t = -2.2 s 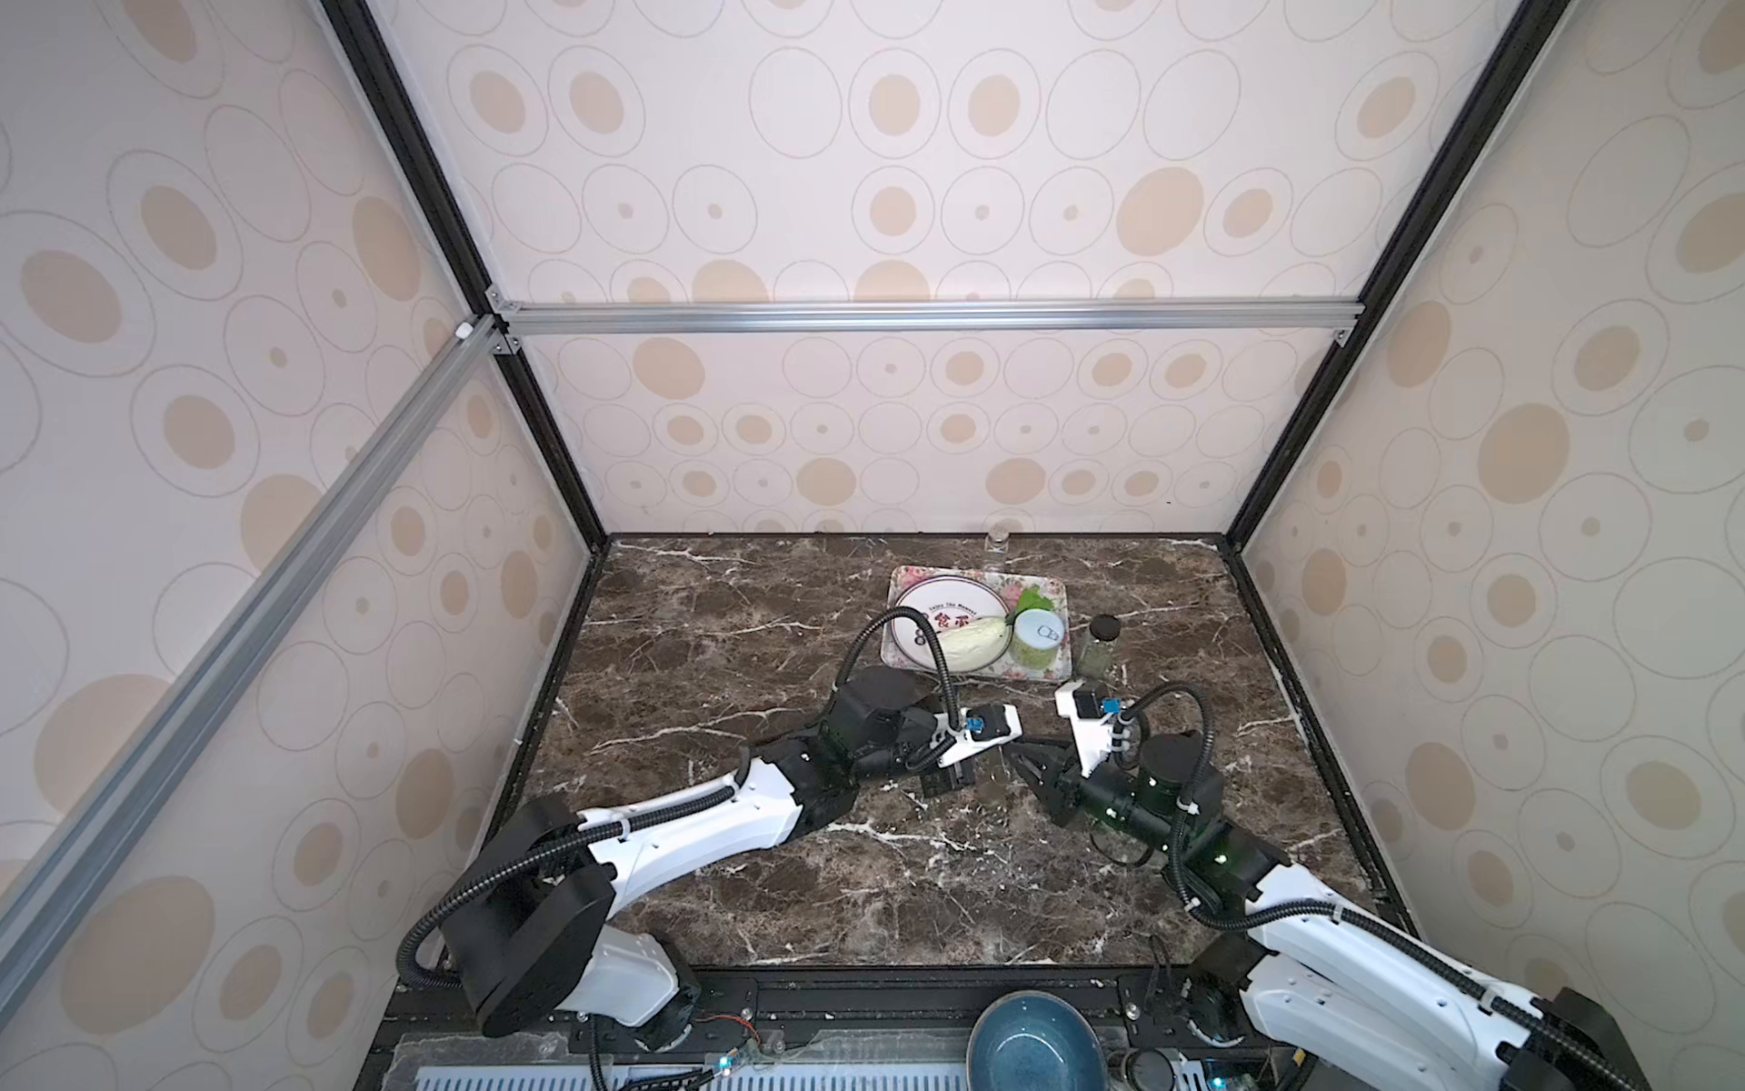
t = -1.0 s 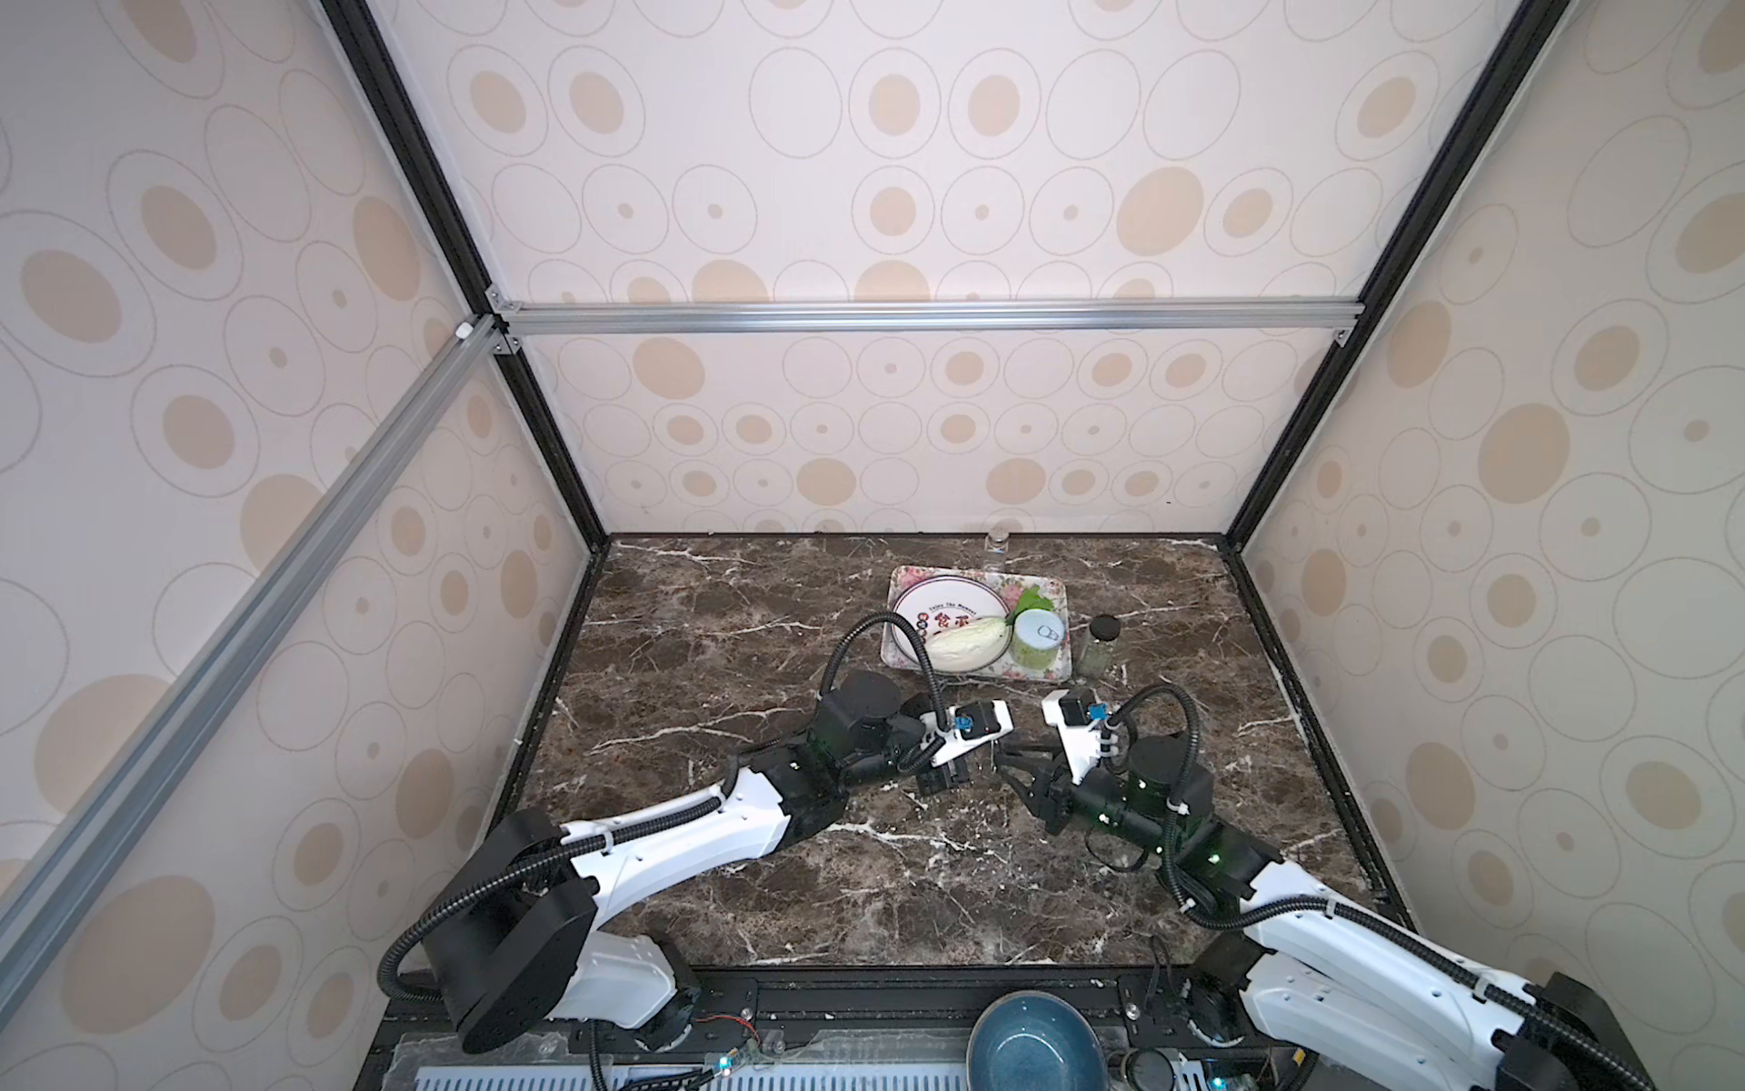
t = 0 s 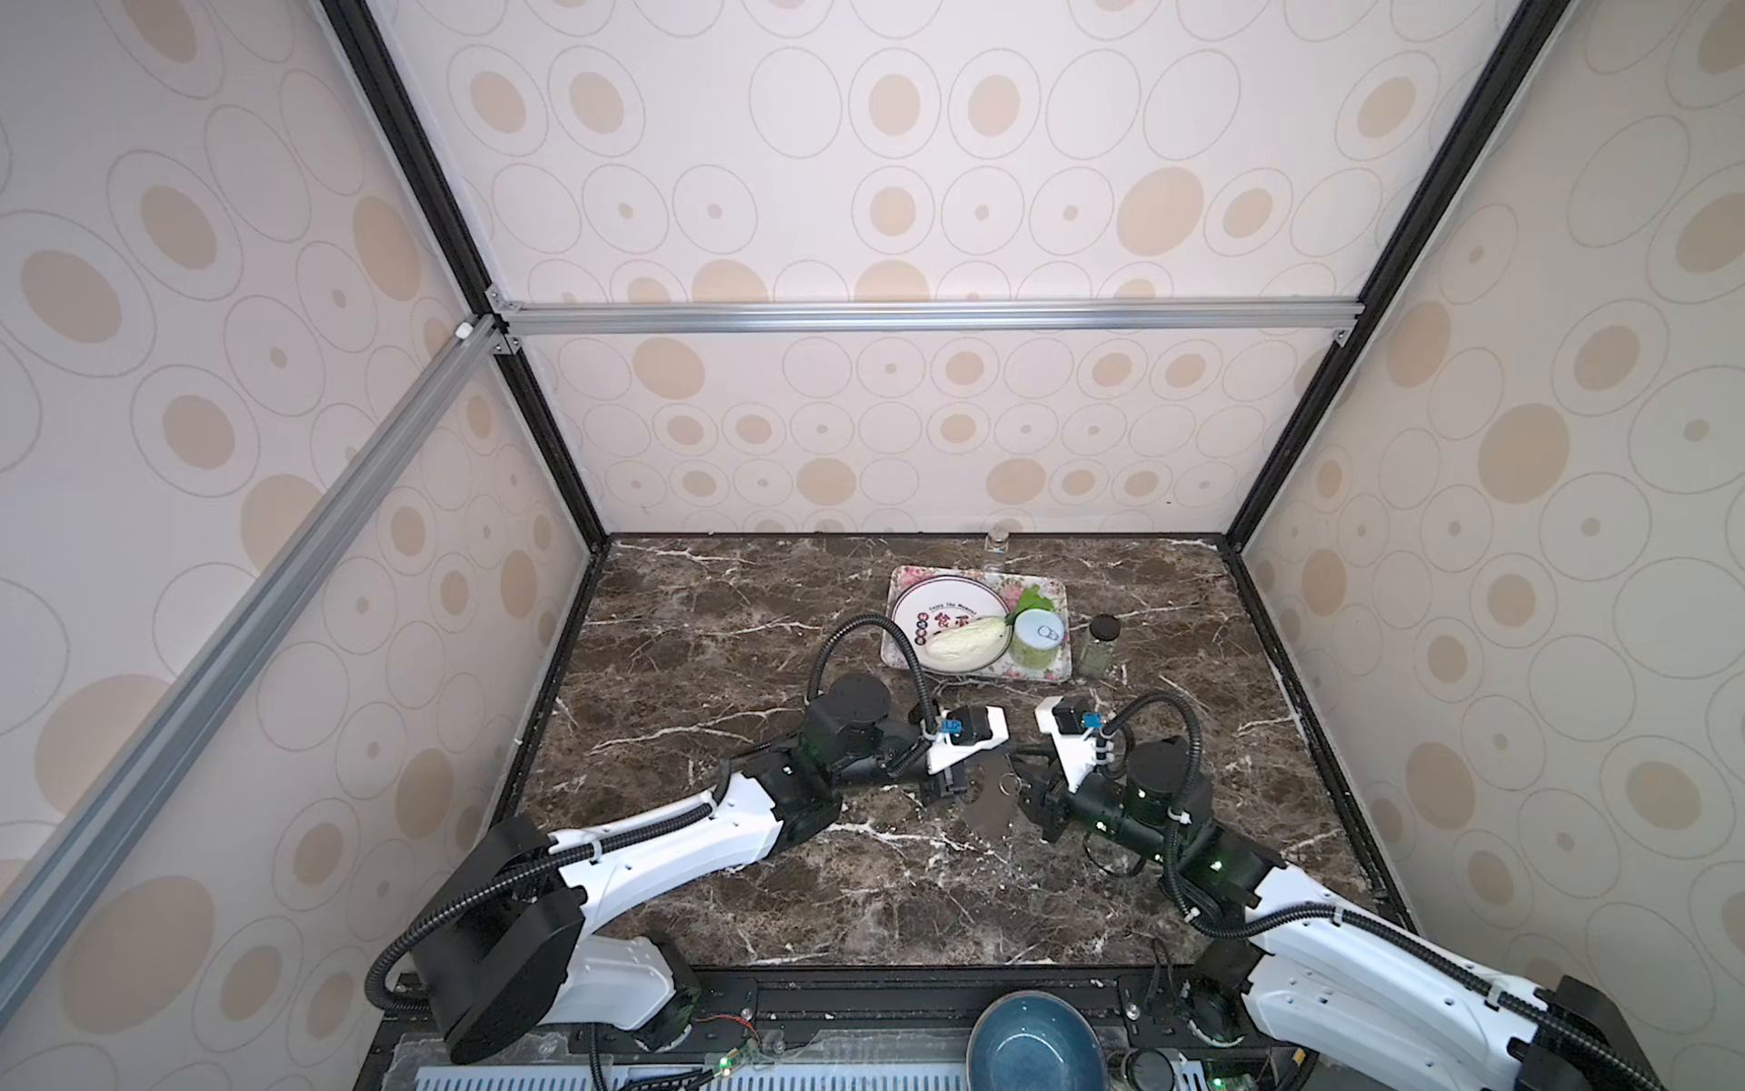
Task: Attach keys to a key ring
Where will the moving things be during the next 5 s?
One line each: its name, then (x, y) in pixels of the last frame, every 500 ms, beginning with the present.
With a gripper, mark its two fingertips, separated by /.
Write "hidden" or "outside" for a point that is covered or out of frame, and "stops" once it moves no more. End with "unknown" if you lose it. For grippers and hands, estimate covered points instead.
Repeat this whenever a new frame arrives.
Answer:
flat metal key ring plate: (990, 791) (990, 790) (990, 785) (990, 780) (979, 750) (1010, 772) (986, 840) (979, 856) (979, 856) (979, 856) (984, 843)
robot's left gripper: (1015, 748)/(1015, 748) (1016, 752)/(1016, 752) (1007, 732)/(1007, 733) (994, 715)/(1001, 733) (912, 672)/(933, 695) (832, 644)/(868, 664) (823, 639)/(860, 659) stops
robot's right gripper: (989, 764)/(1000, 752) (992, 761)/(993, 760) (1003, 750)/(1003, 750) (1009, 756)/(1010, 755) (1001, 732)/(1002, 731) (1030, 714)/(1031, 713) (1036, 767)/(1036, 765) (1069, 755)/(1068, 754) (1079, 745)/(1078, 744) (1081, 744)/(1080, 742) (1066, 731)/(1065, 730)

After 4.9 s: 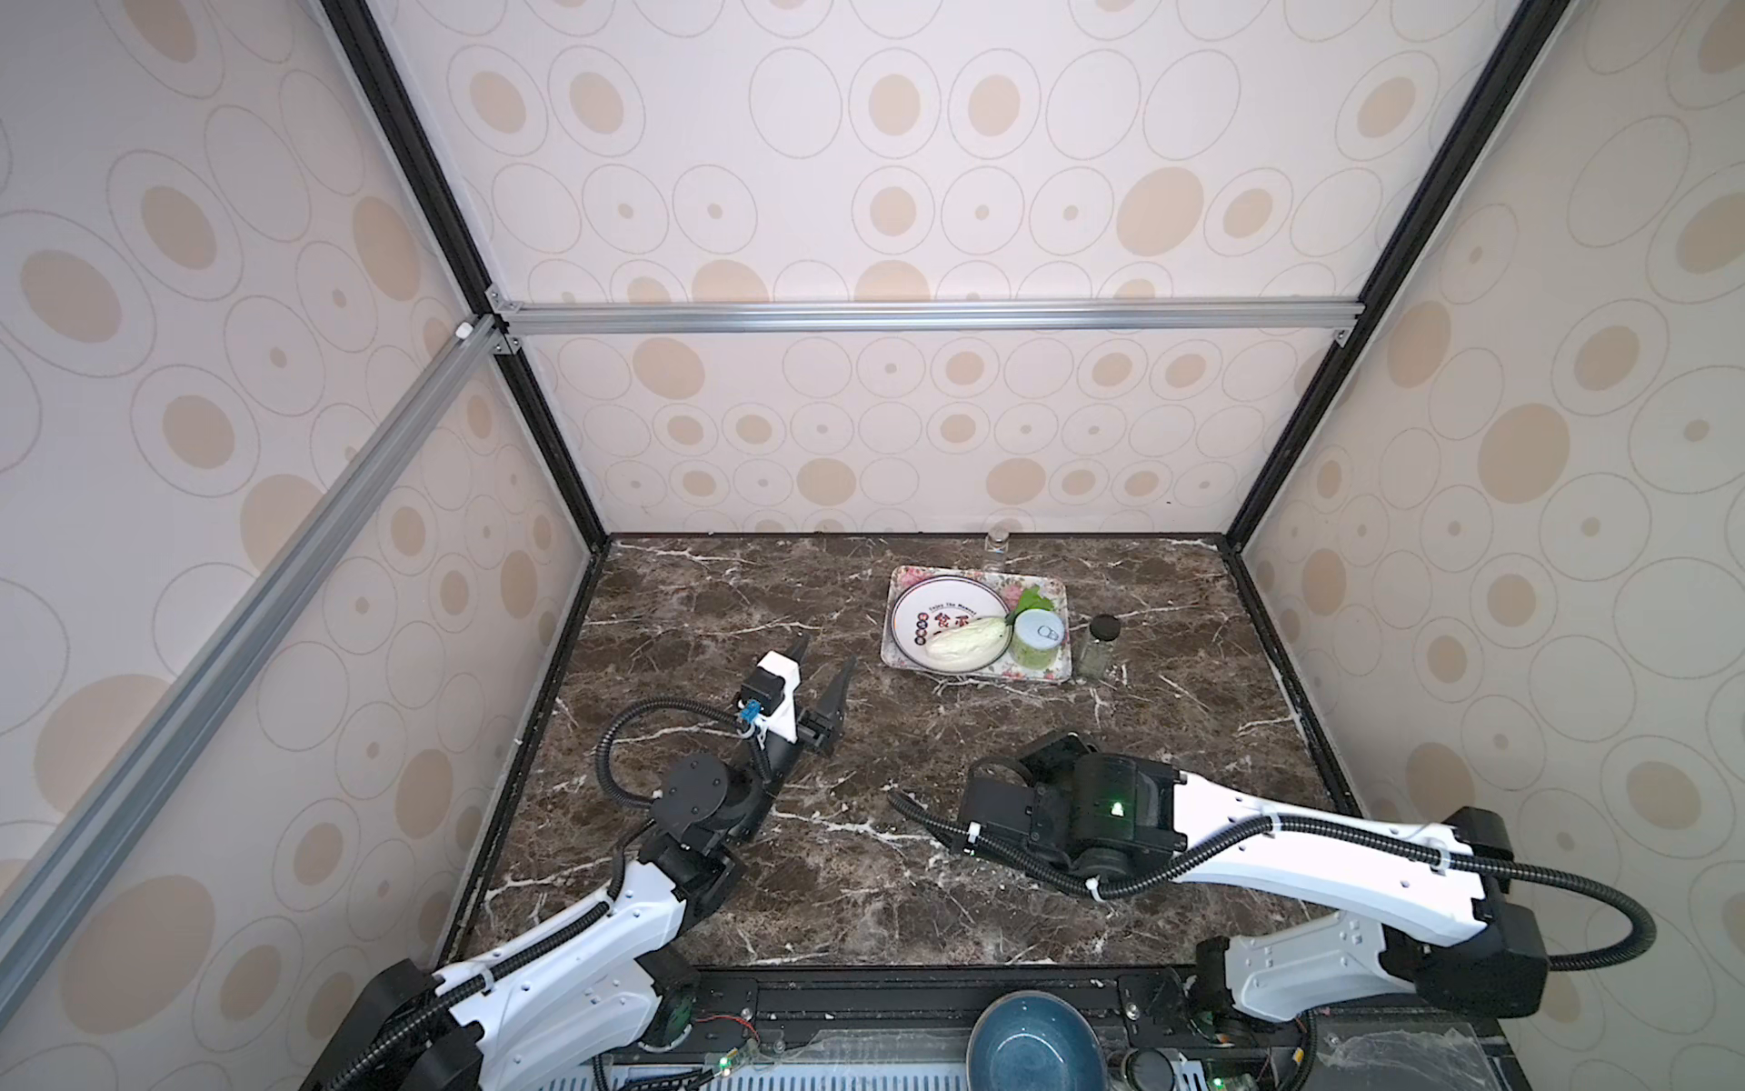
flat metal key ring plate: (982, 848) (992, 824) (976, 786) (951, 769) (927, 753) (909, 745) (889, 747) (859, 764) (862, 761) (870, 761) (881, 772)
robot's left gripper: (813, 639)/(851, 657) (809, 637)/(848, 656) (804, 638)/(844, 657) (780, 633)/(840, 656) (707, 645)/(784, 653) (684, 659)/(761, 666) stops
robot's right gripper: (1069, 733)/(1068, 732) (1061, 736)/(1061, 735) (1039, 729)/(1039, 728) (968, 737)/(968, 736) (924, 705)/(925, 704) (882, 703)/(882, 702) (894, 709)/(895, 708) (868, 725)/(869, 724) (859, 723)/(860, 722) (900, 698)/(901, 697) (950, 752)/(951, 752)

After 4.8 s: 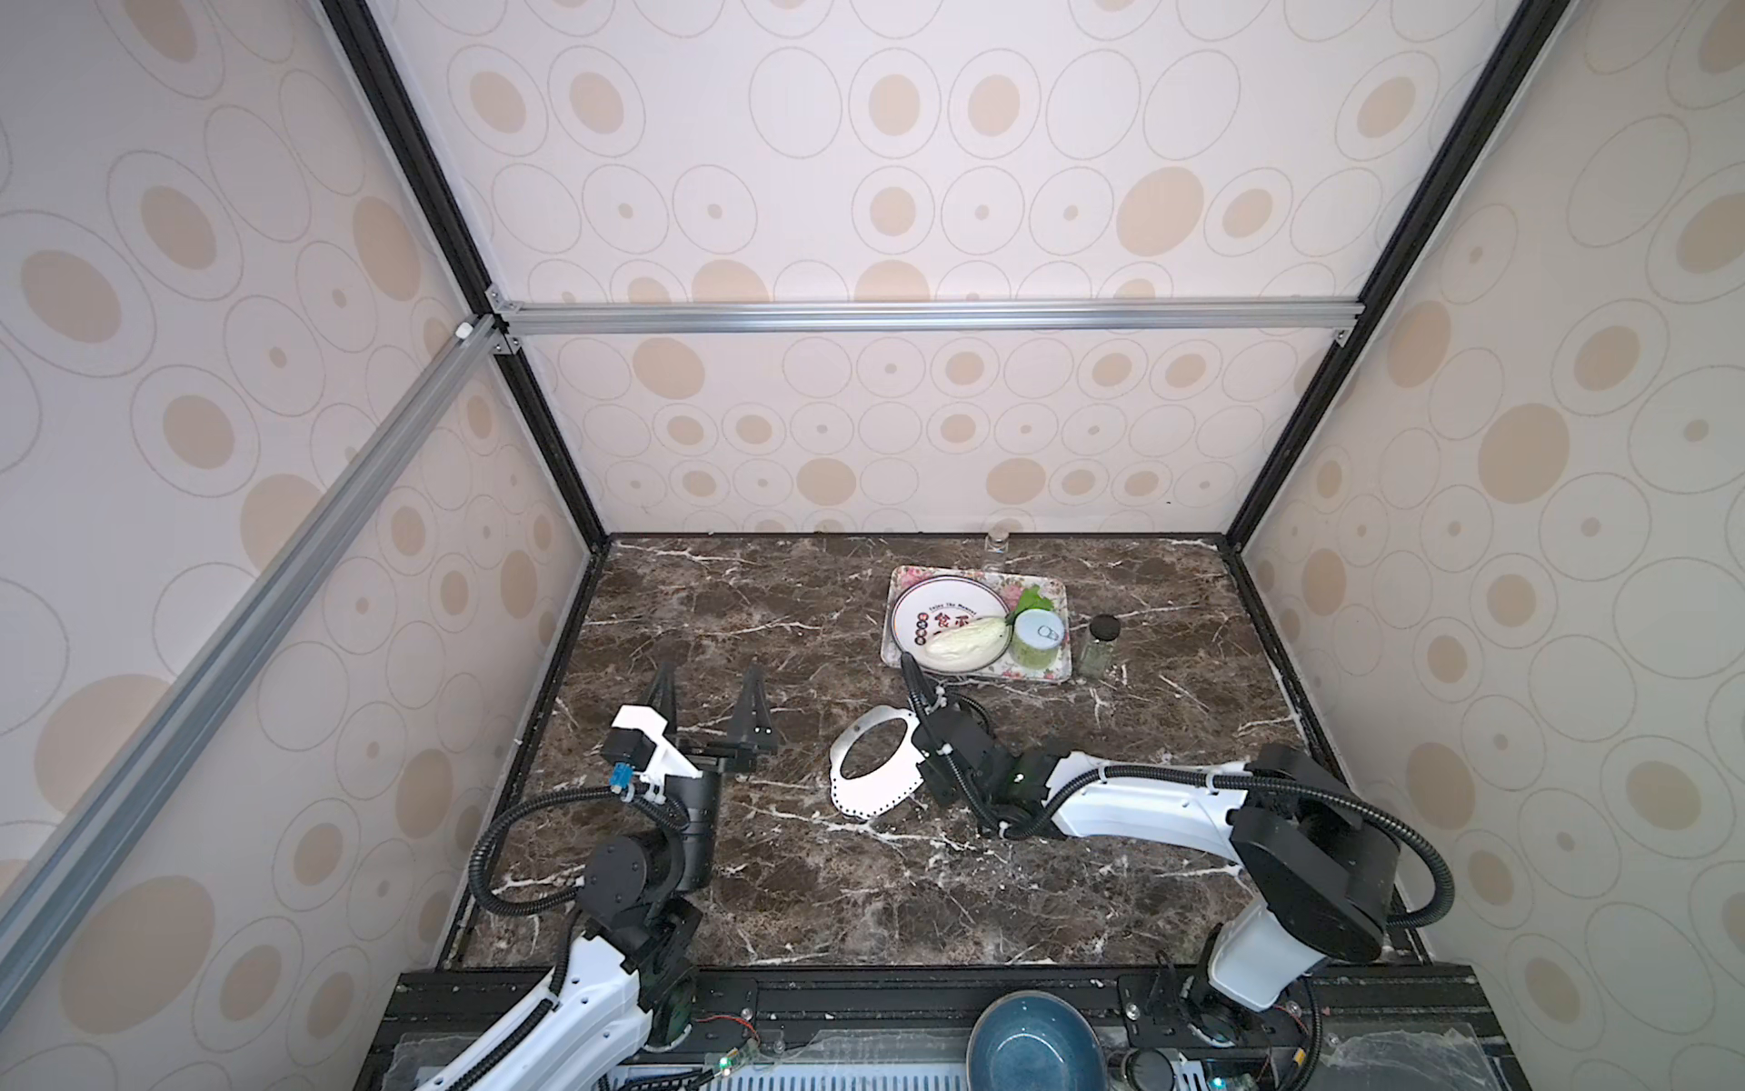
robot's left gripper: (679, 661)/(754, 667) (681, 661)/(756, 667) (680, 660)/(756, 666) (694, 658)/(769, 666) (737, 637)/(810, 653) (752, 632)/(825, 650) (748, 632)/(822, 649) (737, 631)/(811, 647) stops
robot's right gripper: (940, 742)/(940, 742) (959, 760)/(960, 759) (967, 762)/(980, 753) (989, 746)/(1009, 735) (964, 754)/(983, 720) (960, 789)/(964, 758) (956, 797)/(959, 770) (946, 769)/(948, 745) (948, 787)/(946, 764) stops

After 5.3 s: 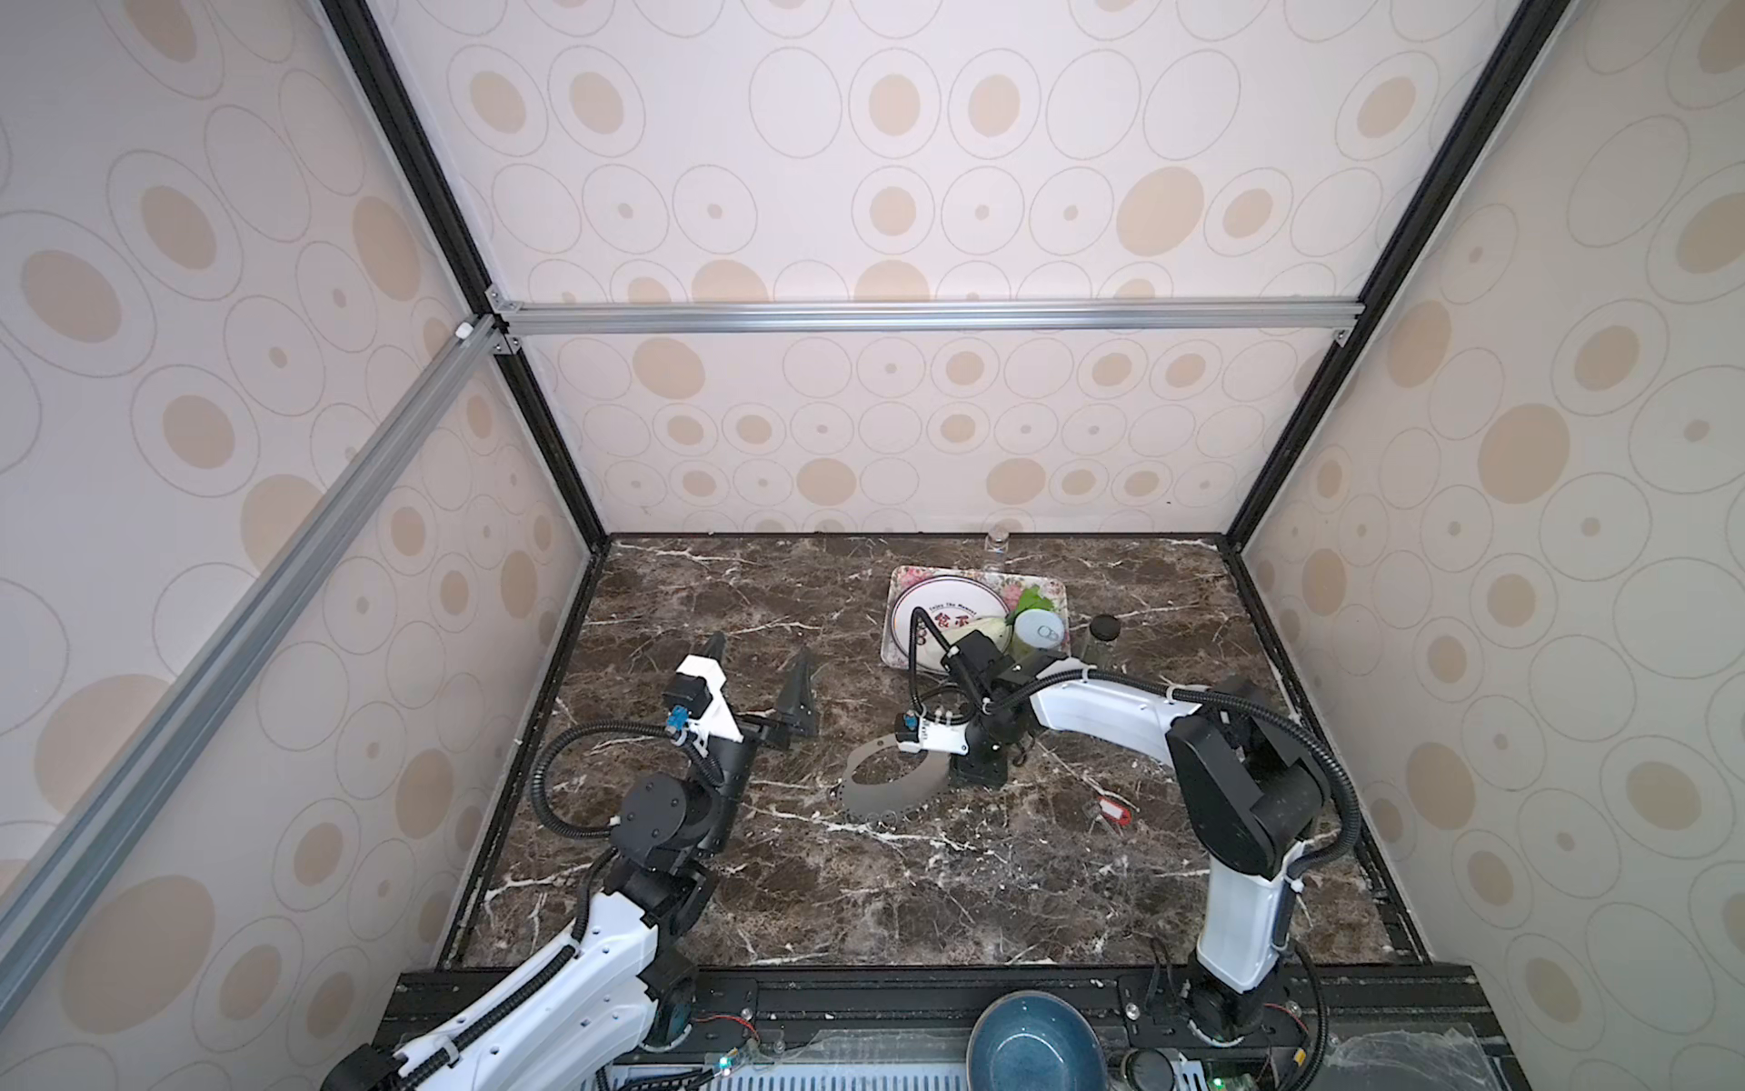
robot's right gripper: (954, 783)/(955, 763) (951, 756)/(969, 733) (963, 760)/(988, 752) (960, 778)/(979, 773) (952, 776)/(967, 772) (950, 779)/(963, 777) (949, 773)/(960, 771) (950, 772)/(954, 772) (951, 771)/(951, 771) (945, 748)/(945, 748) (934, 751)/(934, 751)

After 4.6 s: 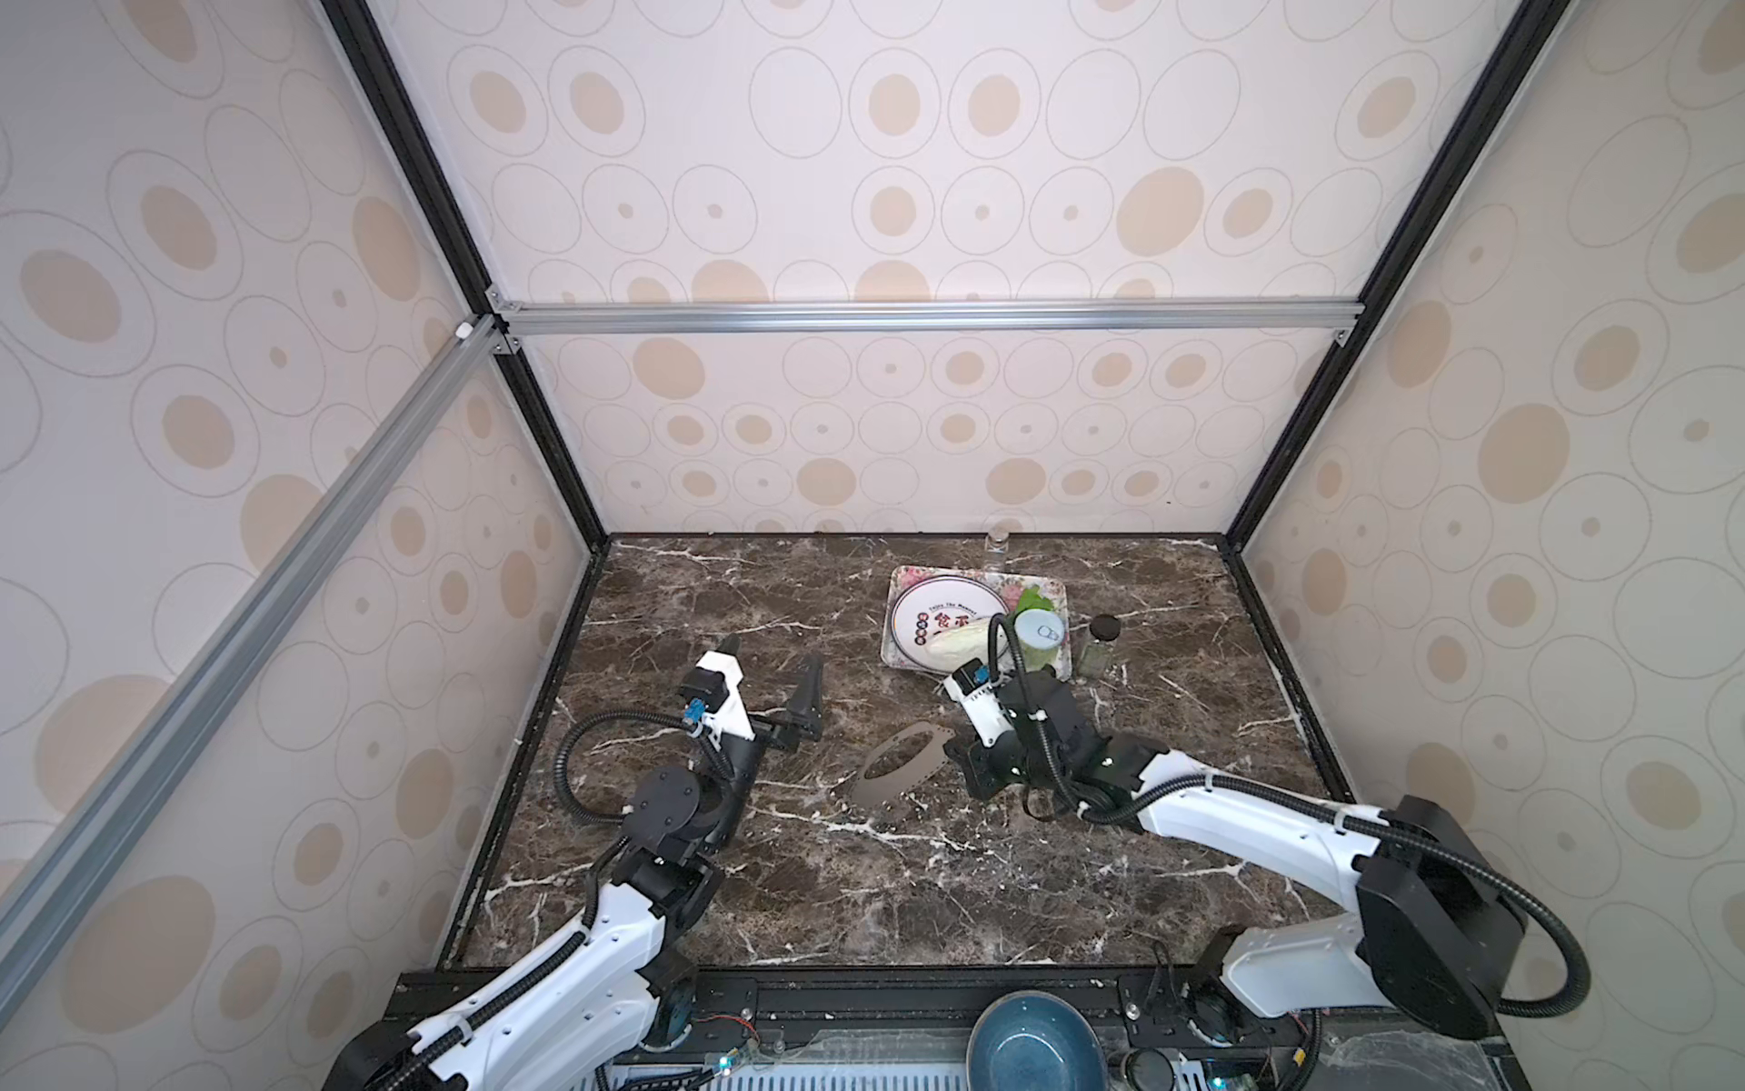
flat metal key ring plate: (900, 764) (911, 761) (924, 758) (945, 757) (965, 756) (980, 758) (982, 766) (982, 772) (976, 774) stops
robot's left gripper: (744, 637)/(818, 655) (763, 635)/(834, 658) (775, 634)/(842, 661) (799, 637)/(856, 674) (821, 646)/(870, 690) (872, 662)/(906, 717) (912, 697)/(931, 752) (936, 722)/(947, 771) (949, 740)/(954, 769) (956, 752)/(958, 771) (960, 766)/(960, 767)
robot's right gripper: (946, 747)/(946, 747) (933, 752)/(933, 752) (927, 748)/(927, 748) (936, 746)/(936, 746) (972, 720)/(972, 720) (992, 738)/(992, 738) (989, 747)/(989, 747) (987, 755)/(987, 755) (972, 764)/(972, 764) stops

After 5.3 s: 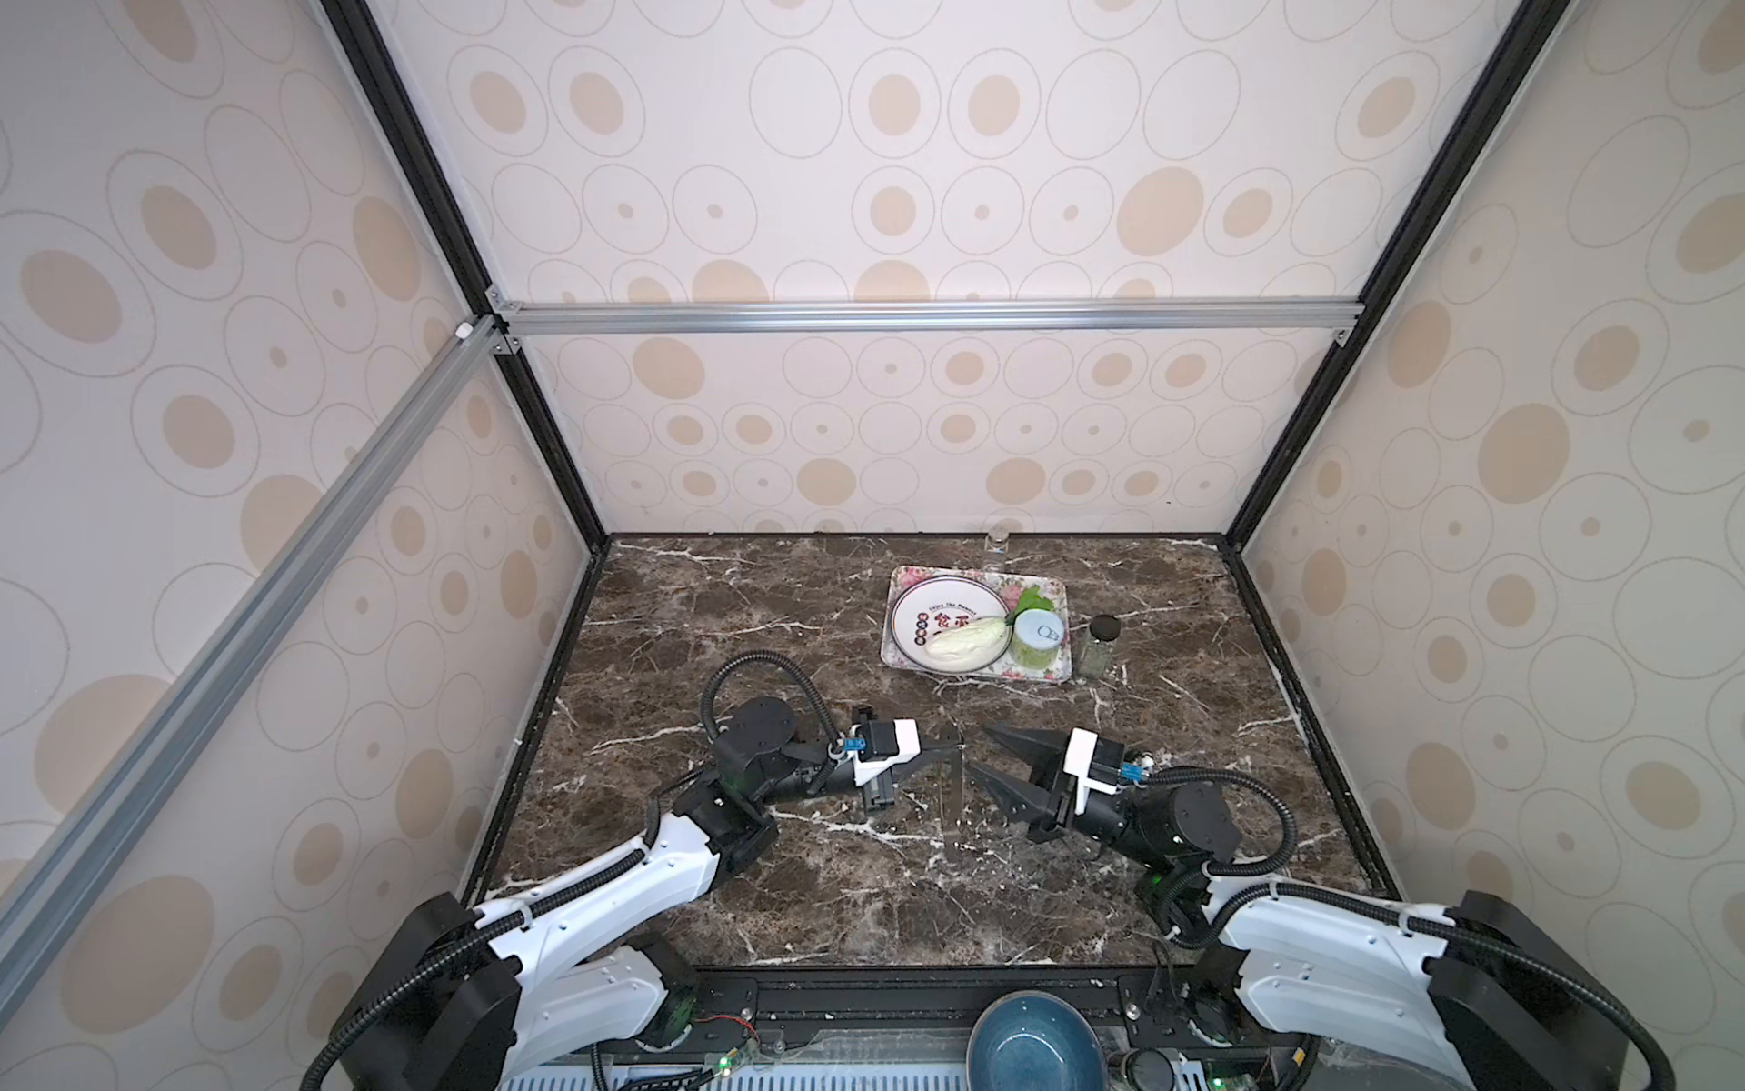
flat metal key ring plate: (963, 766) (960, 753) (952, 739) (947, 739) stops
robot's left gripper: (957, 751)/(957, 752) (954, 745)/(954, 745) (950, 733)/(950, 734) (951, 731)/(951, 732) (956, 725)/(956, 725) (945, 705)/(945, 706) stops
robot's right gripper: (970, 765)/(982, 731) (1038, 724)/(1066, 704) (1032, 725)/(1062, 713) (1027, 723)/(1046, 715) (1023, 725)/(1040, 718) (1108, 751)/(1130, 759) (1133, 788)/(1155, 800) (1109, 799)/(1130, 809) (1106, 767)/(1128, 774) (1134, 784)/(1152, 794) (1134, 803)/(1150, 814)

